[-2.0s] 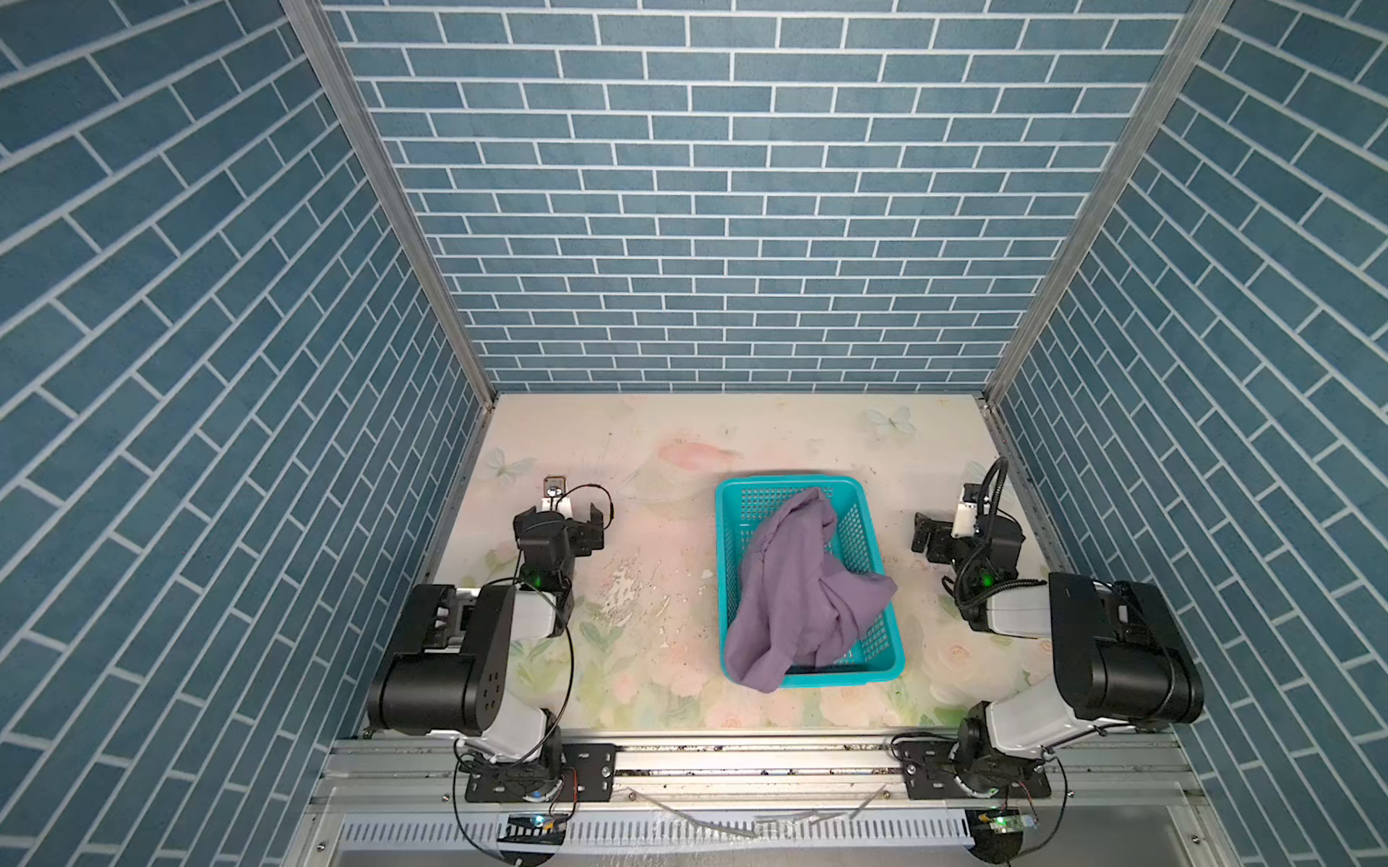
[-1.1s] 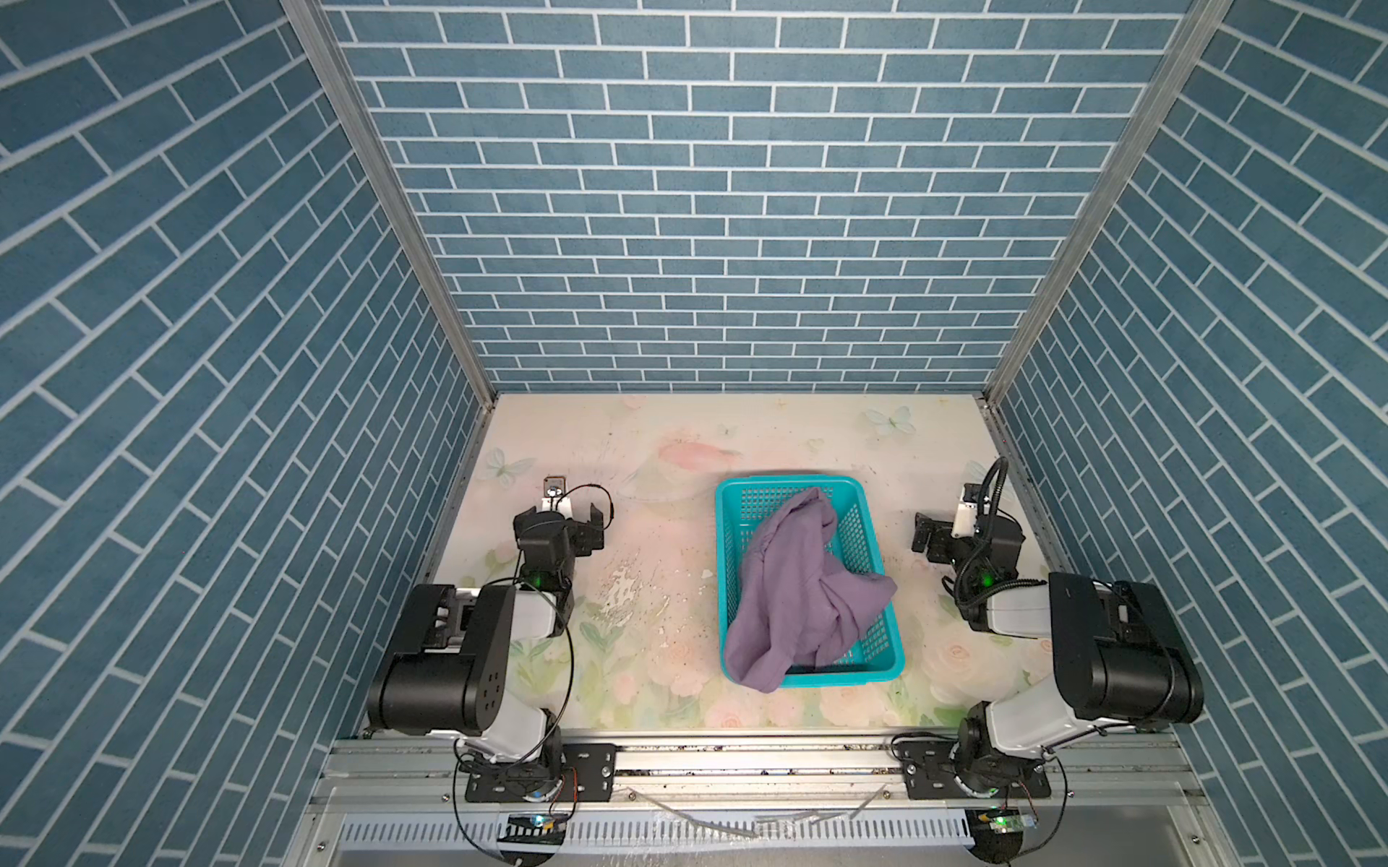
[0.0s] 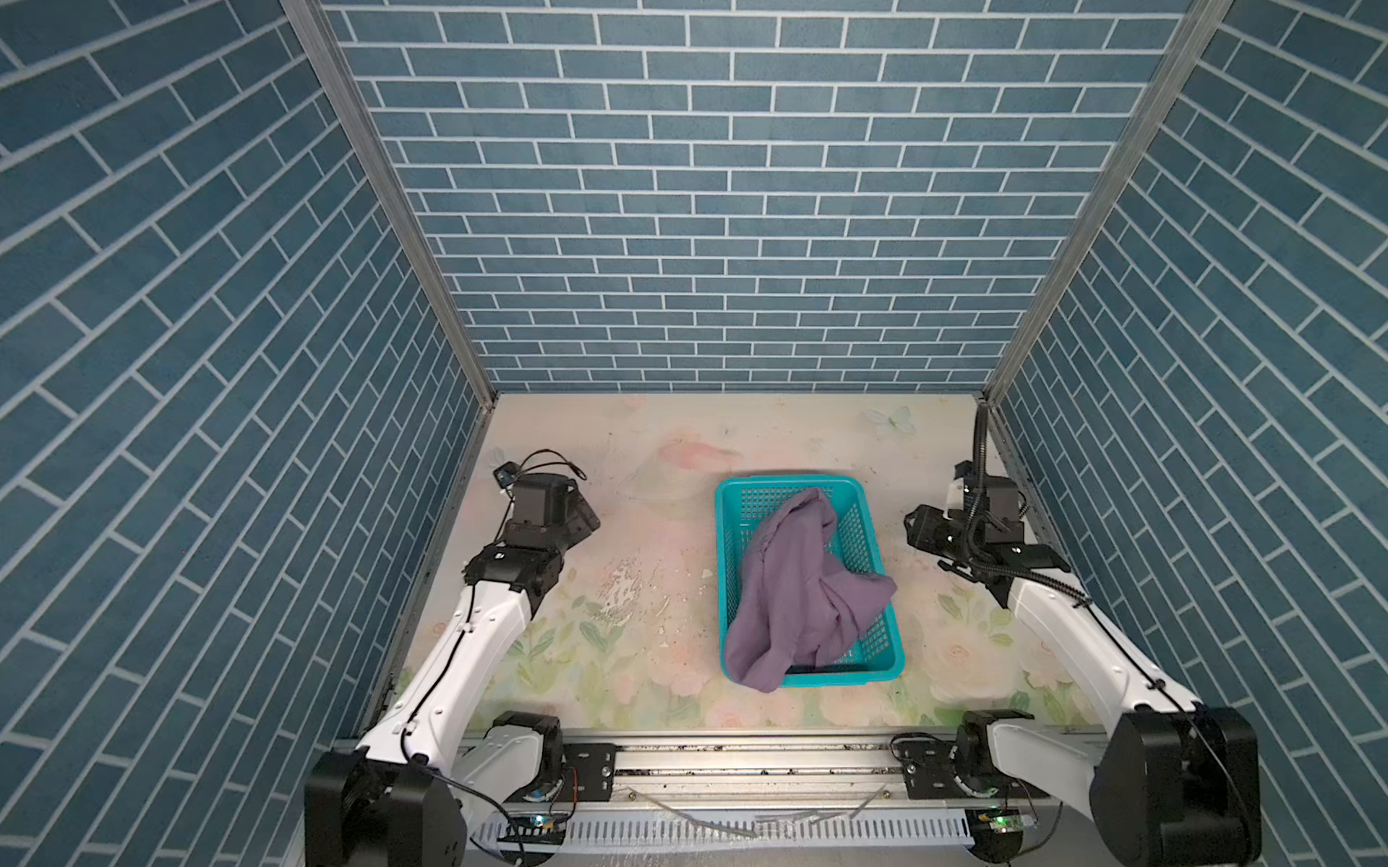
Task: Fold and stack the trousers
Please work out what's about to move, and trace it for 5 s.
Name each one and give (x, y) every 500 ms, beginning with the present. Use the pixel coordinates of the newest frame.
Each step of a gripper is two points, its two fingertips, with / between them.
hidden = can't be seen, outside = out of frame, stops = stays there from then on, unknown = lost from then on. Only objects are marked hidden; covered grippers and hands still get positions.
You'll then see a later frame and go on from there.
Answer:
purple trousers: (800, 590) (820, 570) (839, 551) (856, 531) (858, 523) (874, 515) (873, 490) (854, 453) (700, 526) (700, 582) (701, 585)
teal plastic basket: (807, 579) (830, 562) (852, 546) (871, 528) (876, 517) (896, 510) (912, 503) (915, 503) (915, 503) (915, 503) (920, 482)
left gripper: (542, 496)/(590, 529) (601, 481)/(636, 509) (659, 465)/(683, 490) (689, 470)/(701, 495) (719, 511)/(726, 538) (776, 490)/(783, 514) (738, 458)/(745, 482) (613, 466)/(624, 495) (581, 482)/(594, 515) (622, 481)/(637, 512) (636, 481)/(650, 512)
right gripper: (913, 522)/(933, 548) (925, 532)/(940, 552) (937, 542)/(947, 555) (944, 543)/(951, 551) (930, 529)/(937, 543) (909, 511)/(916, 535) (872, 464)/(876, 482) (845, 409)/(848, 420) (730, 458)/(734, 469) (817, 486)/(822, 513) (828, 466)/(832, 487)

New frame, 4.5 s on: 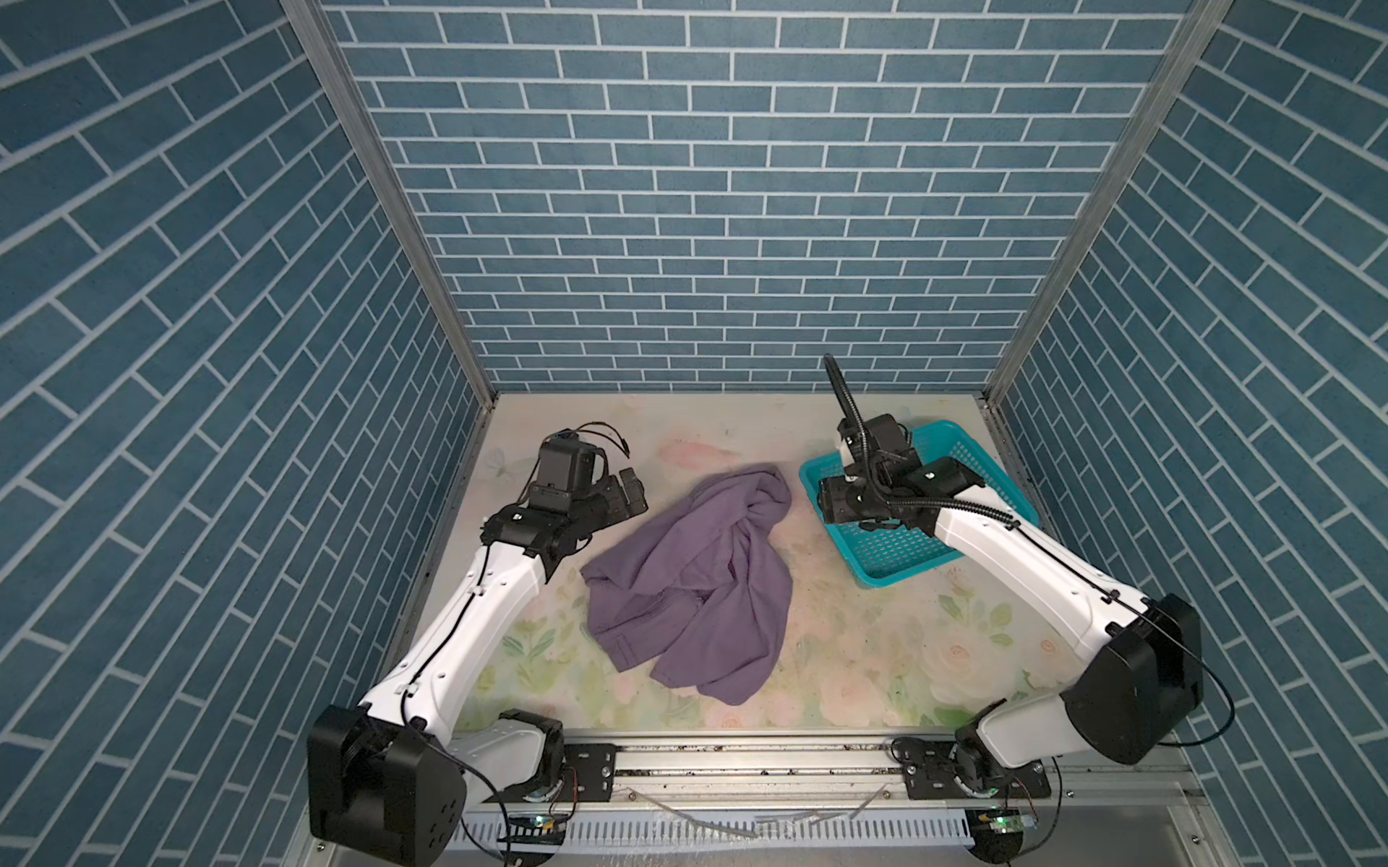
purple trousers: (701, 585) (701, 585) (701, 585) (701, 585) (701, 585) (700, 580) (696, 560) (693, 540) (719, 534) (759, 534) (799, 535)
teal plastic basket: (915, 503) (921, 481) (926, 458) (936, 432) (945, 420) stops
left gripper: (625, 481)/(640, 512) (637, 481)/(651, 512) (649, 481)/(662, 512) (653, 482)/(666, 512) (659, 491)/(670, 521) (672, 501)/(676, 530) (653, 463)/(658, 485) (635, 425)/(639, 440) (639, 461)/(643, 473) (655, 534)/(658, 545) (670, 608)/(672, 617)
right gripper: (824, 488)/(828, 516) (828, 464)/(832, 485) (832, 441)/(836, 455) (835, 420)/(840, 430) (843, 401)/(847, 414) (827, 389)/(829, 412) (812, 387)/(814, 404) (797, 384)/(799, 397) (835, 397)/(837, 408) (900, 417)/(902, 428) (965, 437)/(967, 448)

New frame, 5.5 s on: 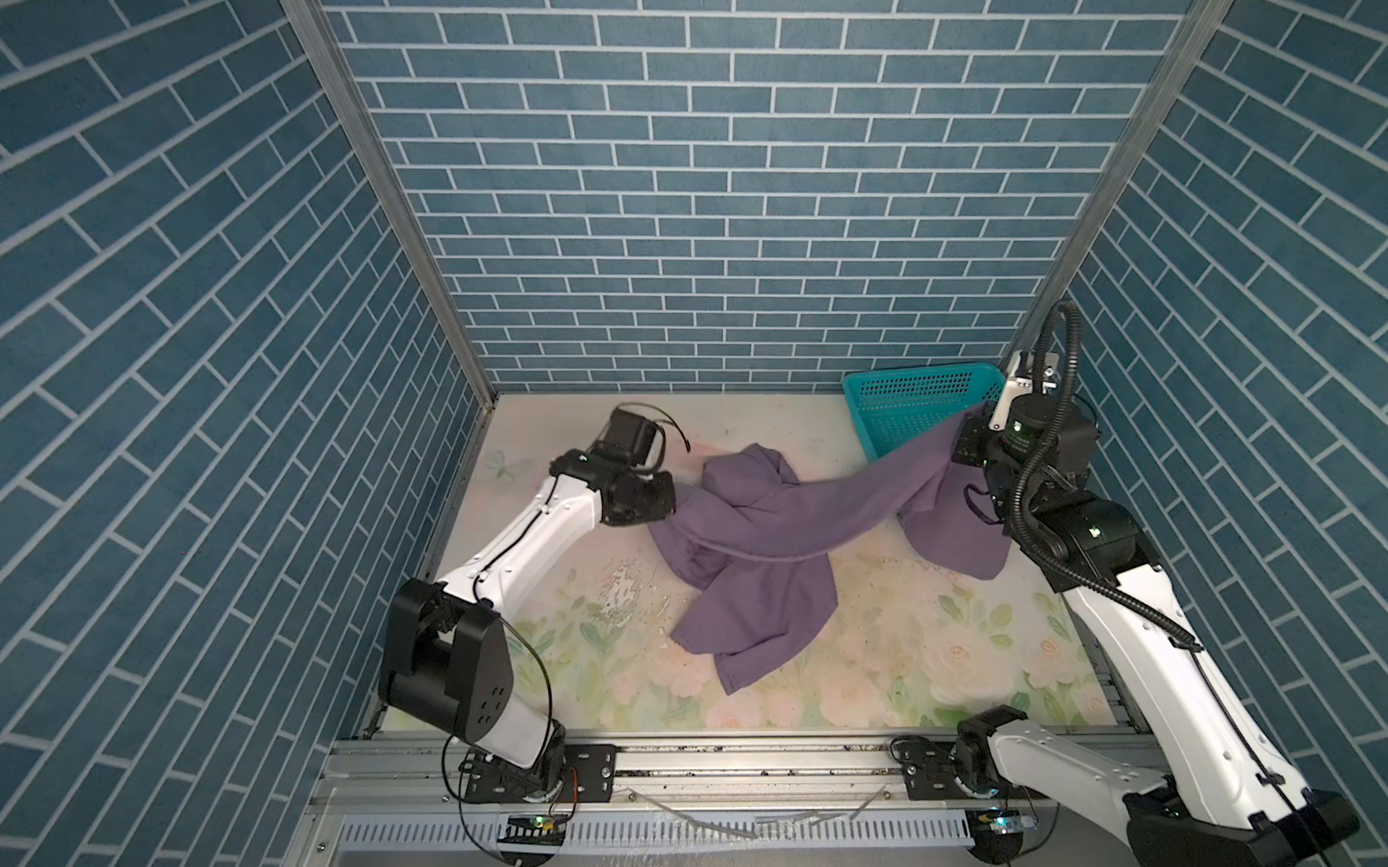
purple trousers: (807, 531) (736, 464) (684, 540) (687, 565) (700, 580) (708, 591) (704, 590) (715, 574) (740, 564) (734, 579) (733, 582)
left gripper: (664, 501)/(666, 509) (555, 360)/(559, 370) (526, 475)/(530, 484) (512, 515)/(520, 529) (502, 531)/(514, 552) (494, 536)/(510, 562) (491, 516)/(513, 540) (494, 505)/(518, 529) (513, 529)/(533, 551) (535, 533)/(553, 555) (535, 554)/(543, 567)
right gripper: (963, 438)/(965, 449) (968, 384)/(969, 396) (900, 525)/(902, 536) (850, 544)/(854, 559) (799, 521)/(804, 543) (759, 505)/(766, 531) (753, 505)/(758, 529) (772, 441)/(774, 454) (823, 440)/(826, 451) (831, 504)/(838, 530) (724, 512)/(736, 537)

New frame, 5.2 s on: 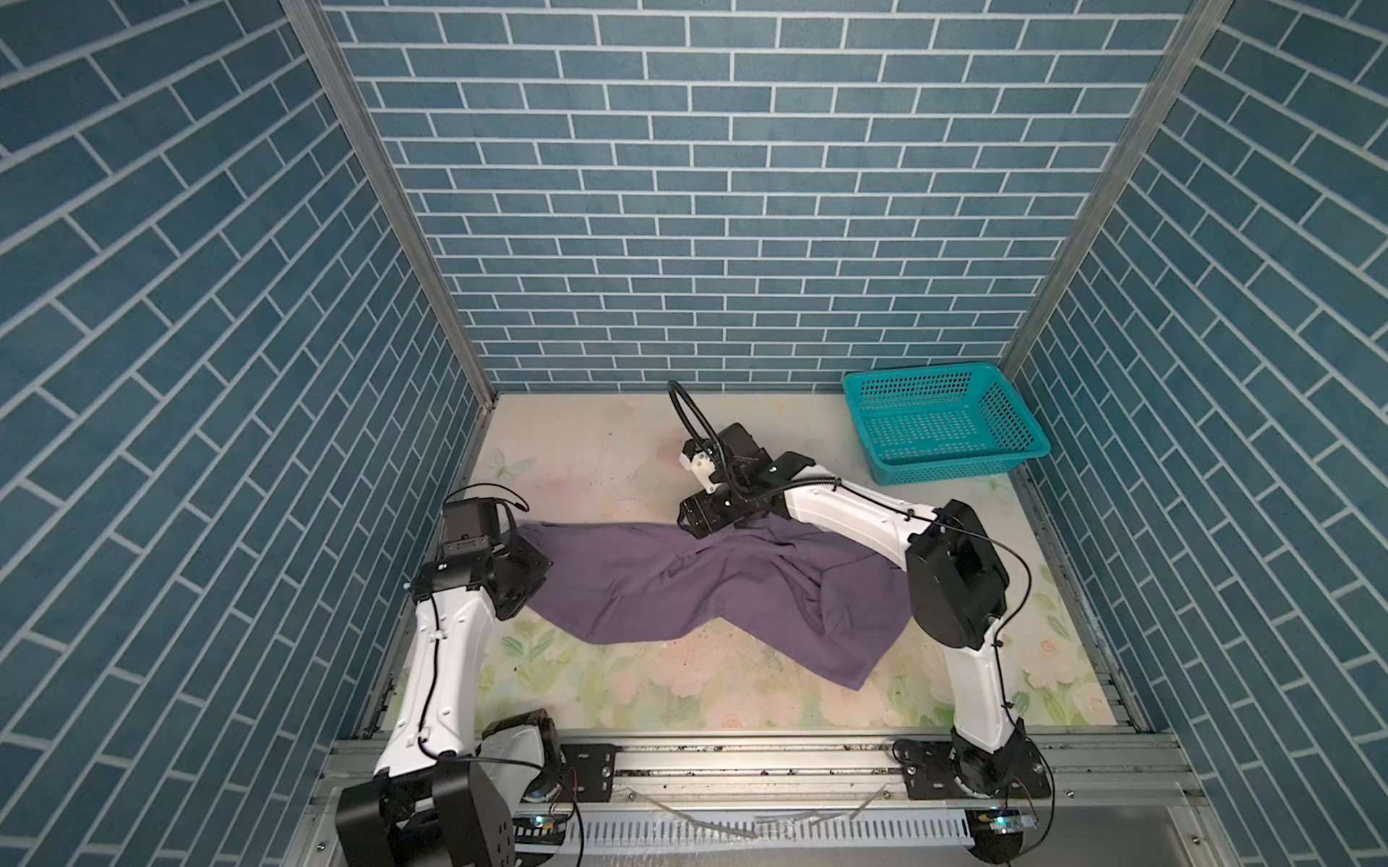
purple trousers: (733, 583) (728, 597) (723, 611) (719, 613) (717, 597) (714, 580) (711, 600) (709, 616) (709, 614) (721, 591) (726, 585)
left gripper: (534, 561)/(538, 572) (545, 533)/(555, 549) (557, 505)/(573, 526) (561, 484)/(579, 506) (554, 476)/(567, 492) (548, 468)/(555, 478) (543, 487)/(557, 504) (555, 509)/(574, 535) (563, 510)/(583, 536) (564, 515)/(574, 529) (568, 513)/(574, 522)
right gripper: (683, 512)/(696, 535) (699, 547)/(710, 565) (715, 582)/(723, 595) (724, 593)/(731, 604) (722, 569)/(730, 582) (720, 545)/(729, 559) (726, 538)/(735, 556) (711, 523)/(722, 546) (707, 509)/(712, 521) (734, 464)/(738, 474) (771, 527)/(778, 542)

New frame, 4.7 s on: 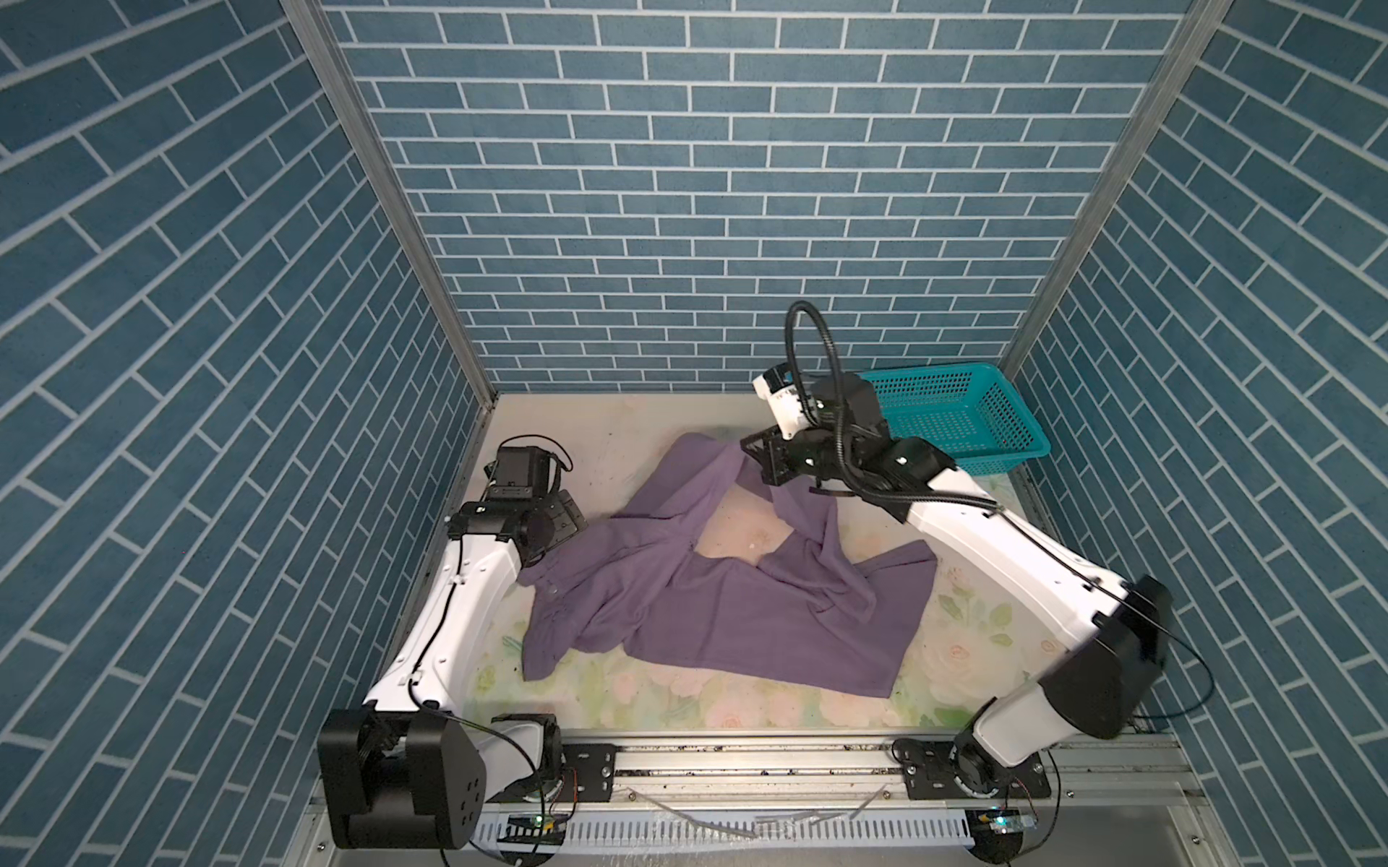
left gripper: (564, 518)/(570, 527) (570, 509)/(577, 518) (577, 499)/(583, 505) (579, 500)/(586, 505) (581, 501)/(588, 505) (565, 499)/(584, 491) (549, 496)/(581, 477) (553, 497)/(584, 479) (557, 499)/(588, 481) (564, 507)/(596, 490) (533, 482)/(544, 483)
right gripper: (746, 444)/(750, 453) (787, 583)/(796, 603) (848, 540)/(852, 568) (858, 539)/(861, 560) (867, 538)/(870, 553) (917, 522)/(920, 535) (967, 507)/(969, 518) (973, 506)/(975, 517) (978, 505)/(980, 516) (980, 503)/(982, 514) (959, 492)/(961, 503)

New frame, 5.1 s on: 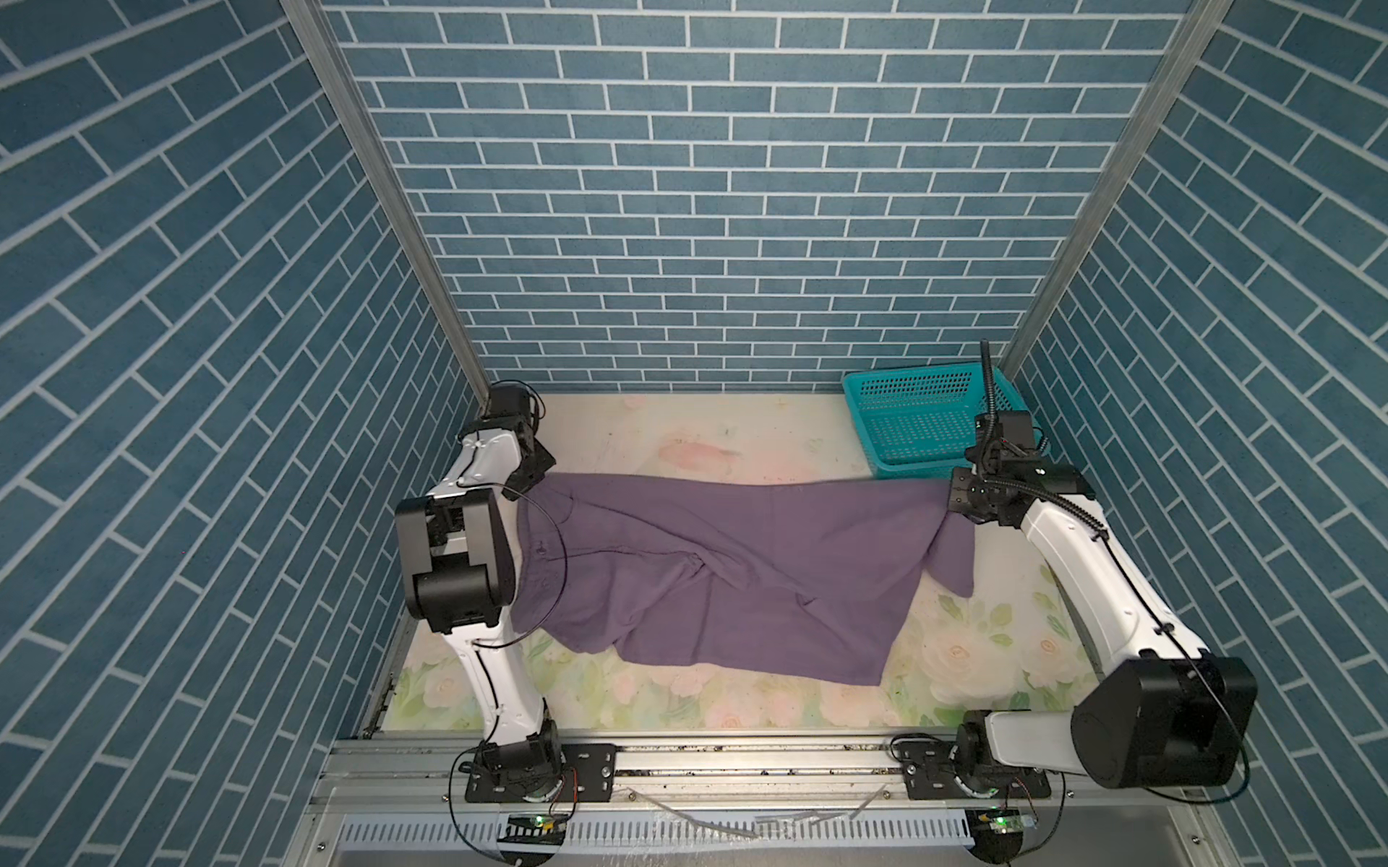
left gripper: (527, 477)/(534, 481) (507, 486)/(536, 466) (514, 505)/(538, 483) (520, 589)/(547, 568) (532, 611)/(556, 595) (540, 603)/(549, 599) (530, 606)/(539, 600) (533, 607)/(551, 591) (541, 594)/(564, 576) (546, 583)/(568, 568) (553, 590)/(573, 574)
right gripper: (954, 490)/(956, 501) (928, 486)/(930, 496) (935, 533)/(933, 559) (897, 597)/(923, 619) (924, 573)/(933, 583) (973, 531)/(975, 542) (947, 573)/(951, 588) (934, 580)/(942, 594) (901, 574)/(911, 586) (828, 555)/(837, 566) (922, 559)/(941, 583)

